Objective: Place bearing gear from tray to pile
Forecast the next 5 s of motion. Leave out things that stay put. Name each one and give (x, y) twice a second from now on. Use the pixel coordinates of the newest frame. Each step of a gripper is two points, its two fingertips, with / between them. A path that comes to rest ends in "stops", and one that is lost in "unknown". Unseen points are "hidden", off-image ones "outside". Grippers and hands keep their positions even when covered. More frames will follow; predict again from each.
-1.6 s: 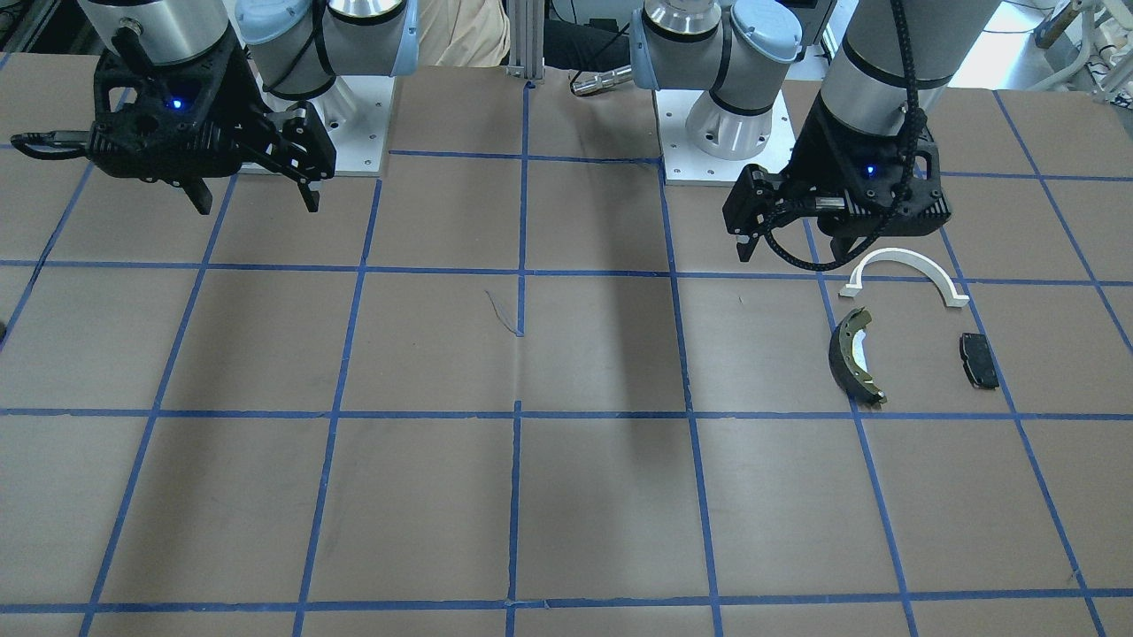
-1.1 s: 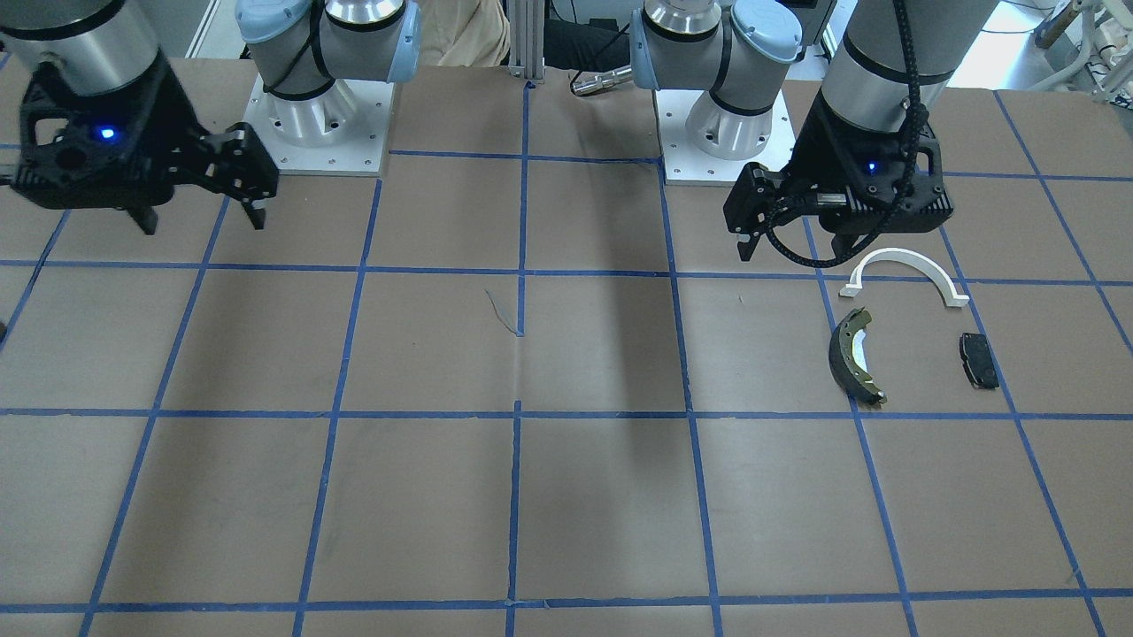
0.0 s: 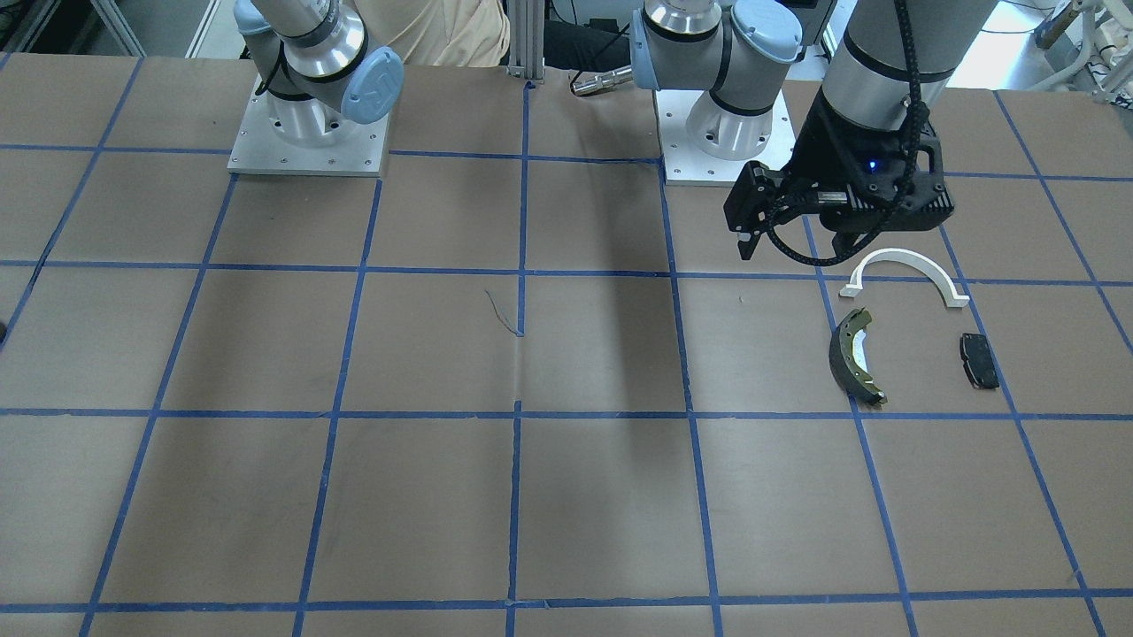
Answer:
robot's right gripper: outside outside outside outside outside outside outside outside outside outside (87, 400)/(63, 405)

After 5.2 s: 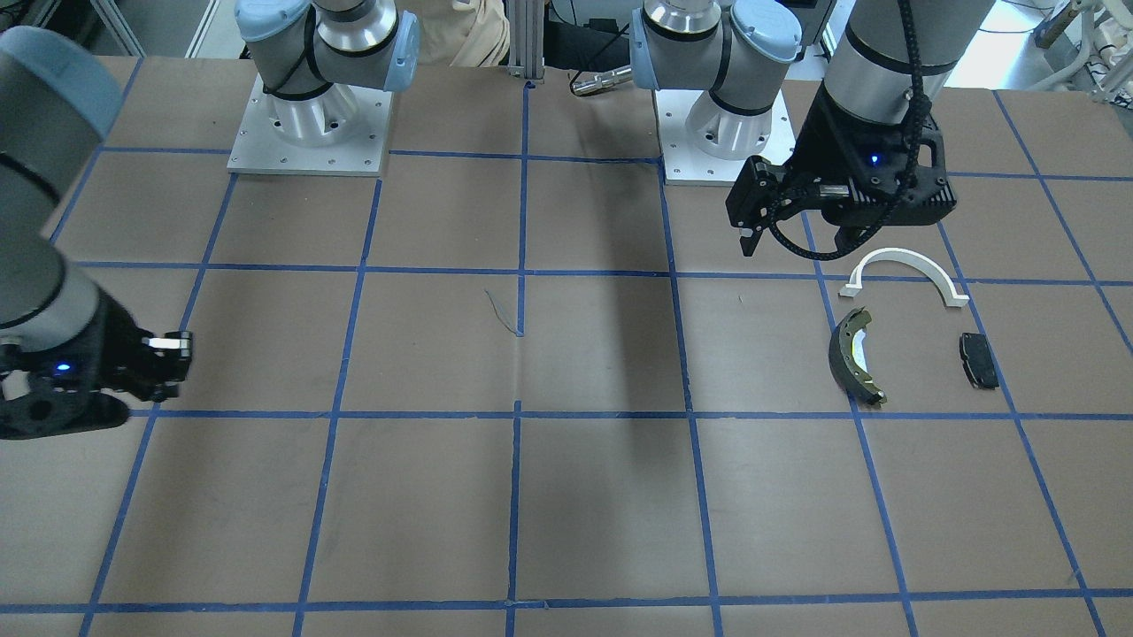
robot's left gripper: (835, 250)/(749, 251) (835, 250)/(749, 251) (834, 250)/(749, 251) (834, 250)/(749, 251) (831, 259)/(747, 261) (754, 326)/(678, 332) (654, 392)/(589, 397) (633, 387)/(574, 389) (628, 392)/(569, 393) (611, 402)/(585, 402) (619, 409)/(603, 409)
robot's right gripper: (172, 390)/(148, 393) (429, 374)/(409, 373) (568, 376)/(551, 375) (591, 370)/(567, 368) (545, 378)/(478, 375) (331, 376)/(252, 376) (69, 376)/outside outside outside outside outside

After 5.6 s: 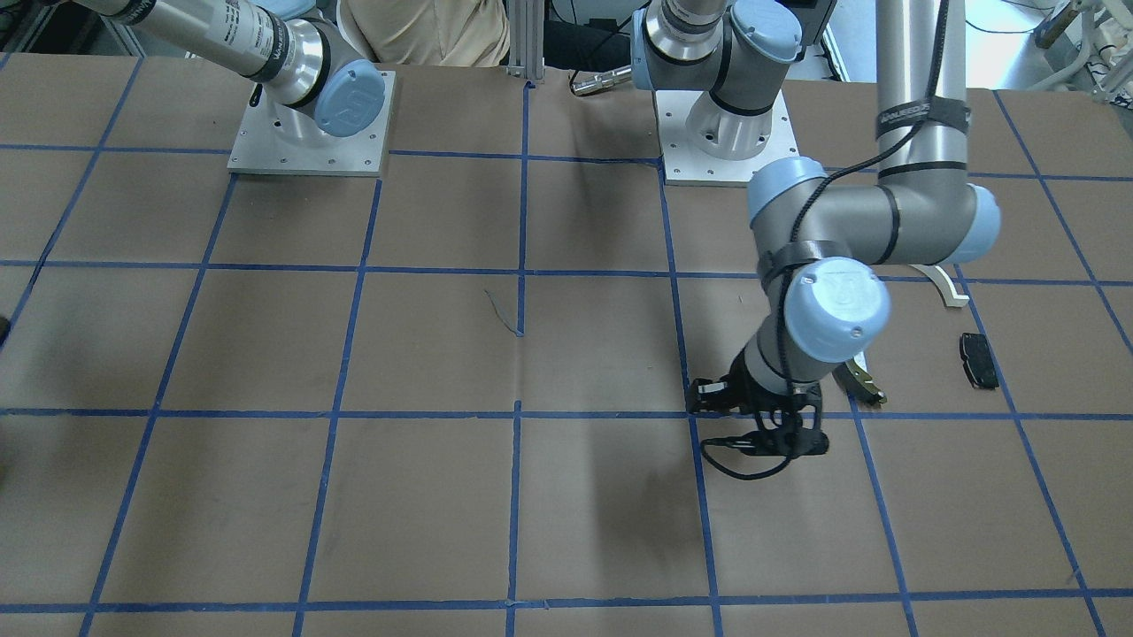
robot's left gripper: (733, 412)/(716, 412) (869, 397)/(854, 397) (930, 383)/(915, 383) (934, 385)/(908, 386) (953, 387)/(892, 388) (878, 407)/(815, 410) (799, 408)/(737, 417) (791, 407)/(730, 417) (782, 401)/(721, 410) (770, 402)/(709, 409) (729, 414)/(666, 418)
robot's right gripper: outside outside outside outside outside (213, 364)/(193, 365) (394, 362)/(376, 364) (491, 367)/(475, 368) (543, 370)/(527, 370) (561, 375)/(520, 376) (464, 371)/(392, 376)

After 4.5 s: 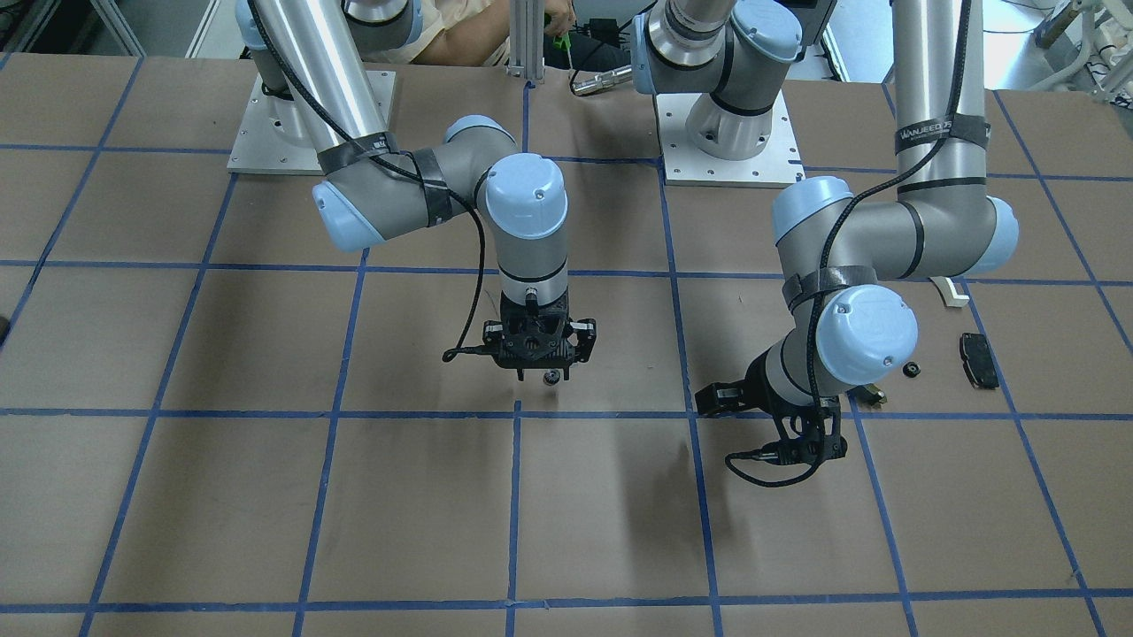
robot's left gripper: (770, 402)/(709, 409) (734, 413)/(671, 417) (630, 408)/(567, 410) (575, 391)/(514, 393) (575, 376)/(516, 379) (577, 381)/(520, 384) (560, 384)/(541, 385) (607, 401)/(586, 403) (762, 403)/(741, 404) (875, 392)/(855, 390) (919, 374)/(899, 373)
robot's right gripper: (561, 375)/(523, 375) (472, 372)/(401, 377) (344, 330)/(256, 333) (304, 256)/(204, 258) (312, 264)/(216, 271) stops

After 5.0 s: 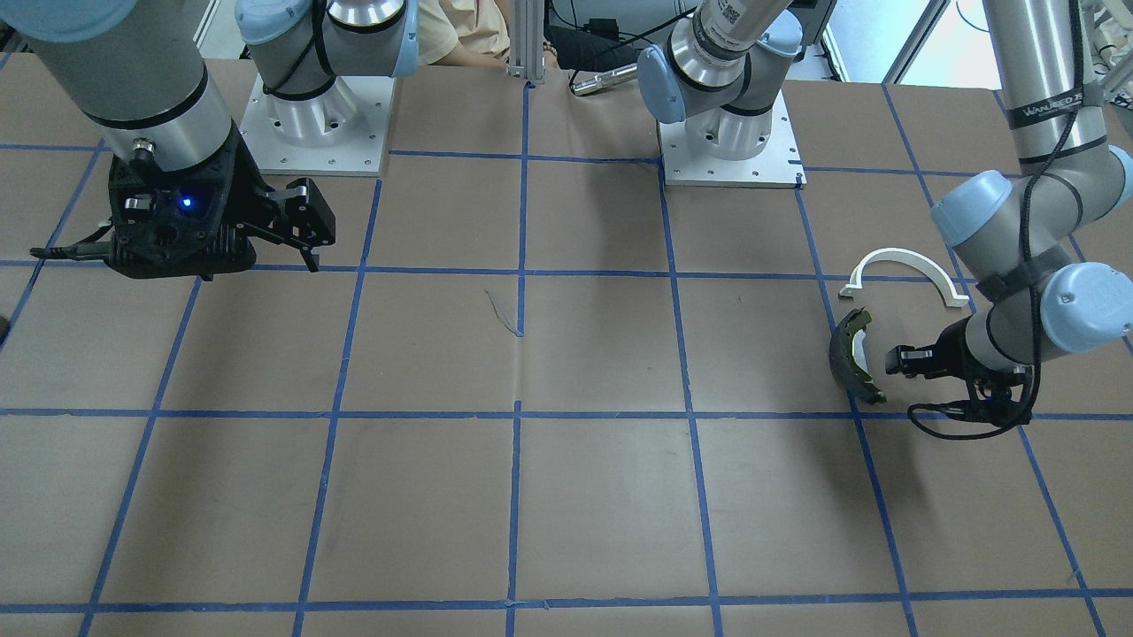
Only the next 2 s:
robot's left gripper: (920, 373)/(900, 372) (939, 355)/(920, 356) (949, 366)/(928, 366) (970, 369)/(915, 367) (974, 360)/(902, 352)

